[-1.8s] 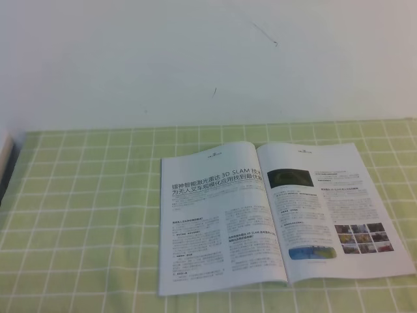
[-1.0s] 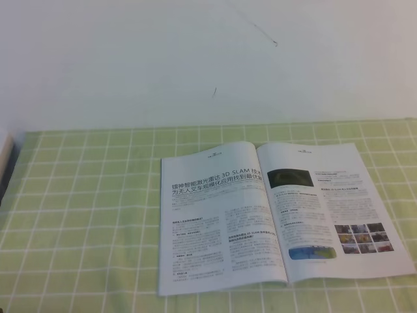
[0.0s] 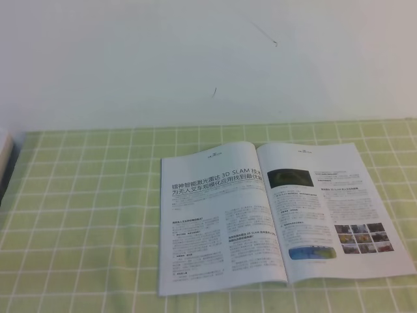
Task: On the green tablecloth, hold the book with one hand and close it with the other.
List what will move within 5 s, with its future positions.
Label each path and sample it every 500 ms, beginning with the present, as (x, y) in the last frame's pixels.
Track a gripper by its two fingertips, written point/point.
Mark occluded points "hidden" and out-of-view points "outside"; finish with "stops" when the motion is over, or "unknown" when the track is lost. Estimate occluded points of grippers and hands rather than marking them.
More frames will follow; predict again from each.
left gripper: outside outside (7, 201)/(22, 242) (116, 198)/(119, 215) (169, 215)/(167, 224) (174, 224)/(172, 234) (183, 228)/(180, 237) (197, 218)/(193, 228) (198, 210)/(195, 220) (195, 208)/(192, 219) (197, 203)/(195, 214)
right gripper: outside outside outside (329, 211)/(341, 231) (319, 231)/(327, 243) (316, 236)/(322, 246) (315, 235)/(321, 246) (314, 237)/(319, 247) (314, 237)/(319, 247) (312, 236)/(317, 247) (310, 236)/(315, 246)

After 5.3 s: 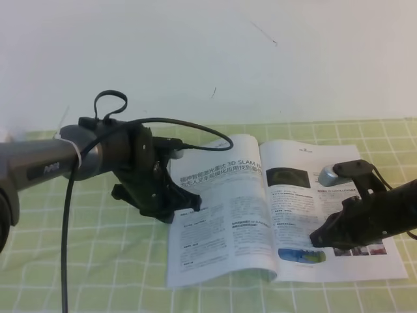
white magazine-style book: (281, 213) (304, 211) (298, 211) (284, 210) (288, 209) (294, 209) (326, 212) (336, 214) stops
left gripper: (201, 198)/(199, 209) (245, 184)/(244, 198) (239, 171)/(238, 188) (208, 172)/(205, 182) (209, 193)/(207, 203) (221, 203)/(219, 213) (284, 205)/(282, 215) (302, 189)/(299, 199) (303, 170)/(298, 180) (198, 140)/(192, 153) (103, 153)/(102, 208)
right gripper: (309, 235)/(314, 246) (309, 235)/(314, 246) (309, 235)/(314, 246) (309, 235)/(313, 246) (309, 235)/(313, 246) (309, 235)/(313, 246) (317, 233)/(322, 244) outside outside outside outside

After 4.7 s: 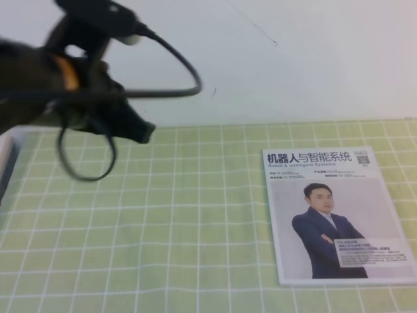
left gripper: (154, 128)/(147, 142) (69, 170)/(73, 253) (60, 192)/(63, 282) (43, 185)/(51, 266) outside outside outside outside outside outside outside

